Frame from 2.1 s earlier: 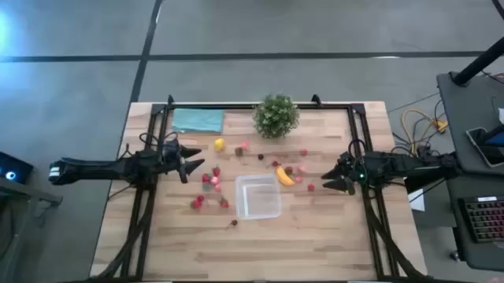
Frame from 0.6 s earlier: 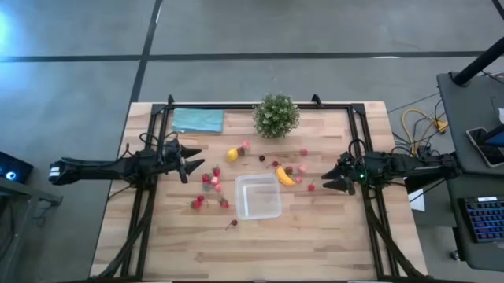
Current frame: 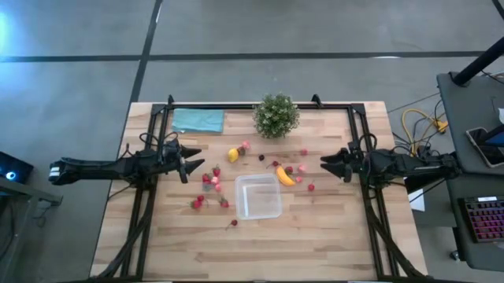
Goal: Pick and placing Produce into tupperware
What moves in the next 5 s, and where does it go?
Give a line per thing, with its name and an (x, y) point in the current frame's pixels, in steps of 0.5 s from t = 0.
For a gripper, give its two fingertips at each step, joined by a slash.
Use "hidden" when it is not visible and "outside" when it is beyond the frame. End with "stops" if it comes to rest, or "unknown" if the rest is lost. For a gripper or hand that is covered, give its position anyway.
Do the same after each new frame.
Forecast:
pink raspberry: (304, 152) (304, 152) hidden (304, 152) (305, 152) (307, 152) hidden hidden hidden hidden (263, 189)
robot's right gripper: (320, 164)/(320, 158) (318, 170)/(319, 160) (305, 150)/(317, 146) (298, 151)/(309, 145) (300, 154)/(310, 147) (297, 154)/(306, 147) (300, 154)/(306, 149) (298, 157)/(301, 155) (280, 192)/(281, 188) (265, 202)/(268, 196) (274, 190)/(285, 180)

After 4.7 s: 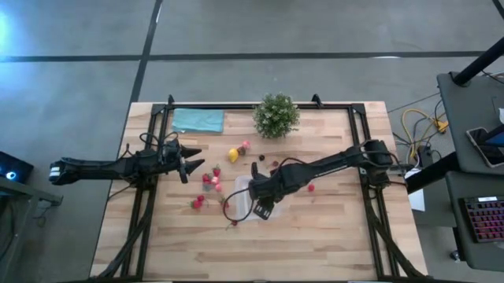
red cherry: (311, 187) (311, 187) (311, 187) (311, 187) (311, 187) (312, 188) hidden hidden hidden (254, 211) (254, 211)
robot's right gripper: (262, 203)/(268, 195) (301, 179)/(315, 173) (310, 183)/(323, 182) (307, 187)/(319, 186) (305, 188)/(317, 187) (306, 188)/(314, 187) (296, 187)/(301, 186) (267, 194)/(271, 190) (262, 197)/(269, 191) (298, 178)/(308, 171) (300, 183)/(308, 176)

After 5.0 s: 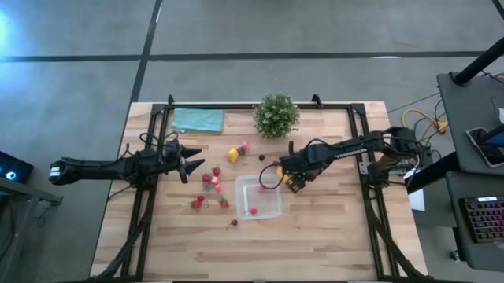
robot's right gripper: (300, 183)/(308, 176) (294, 183)/(301, 177) (295, 180)/(300, 177) (293, 183)/(296, 180) (271, 189)/(273, 186) (265, 200)/(268, 194) (292, 175)/(302, 168) (295, 170)/(304, 164) (296, 171)/(305, 166) (298, 168)/(305, 164) (294, 171)/(298, 169)

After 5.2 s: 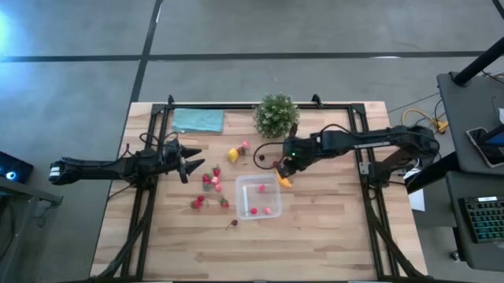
robot's right gripper: (283, 170)/(287, 168) (258, 194)/(263, 190) (262, 185)/(273, 177) (288, 165)/(299, 162) (288, 173)/(299, 171) (286, 171)/(297, 170) (285, 169)/(296, 169) (285, 168)/(295, 167) stops

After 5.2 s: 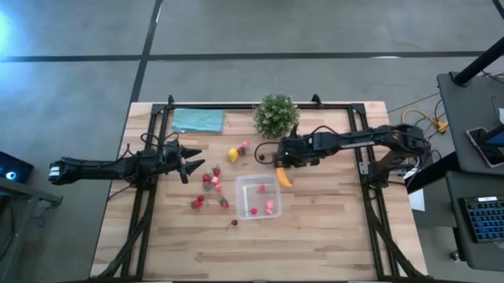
robot's right gripper: (283, 163)/(289, 163) (265, 165)/(271, 163) (263, 187)/(268, 185) (256, 197)/(263, 195) (265, 190)/(279, 184) (288, 174)/(301, 169) (296, 178)/(307, 172) (288, 167)/(299, 164) (279, 173)/(289, 172) (269, 172)/(281, 172) (273, 177)/(285, 174)

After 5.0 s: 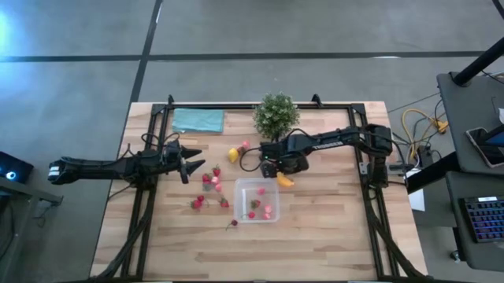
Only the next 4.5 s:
pink strawberry: (268, 209) (268, 209) (268, 209) (268, 209) (268, 209) (268, 209) (269, 207) (269, 200) stops
dark red strawberry: (255, 204) (255, 204) (255, 204) (255, 204) (255, 204) (255, 204) hidden (245, 194) stops
yellow banana: (283, 179) (286, 180) (290, 178) (295, 174) (289, 177) (270, 193) (259, 207) (254, 209) stops
robot's right gripper: (273, 177)/(285, 174) (278, 179)/(289, 175) (282, 178)/(290, 175) (289, 175)/(295, 171) (286, 174)/(292, 171) (257, 189)/(262, 187) (250, 195)/(257, 189) (274, 171)/(281, 161) (280, 157)/(282, 146) (278, 164)/(279, 153)

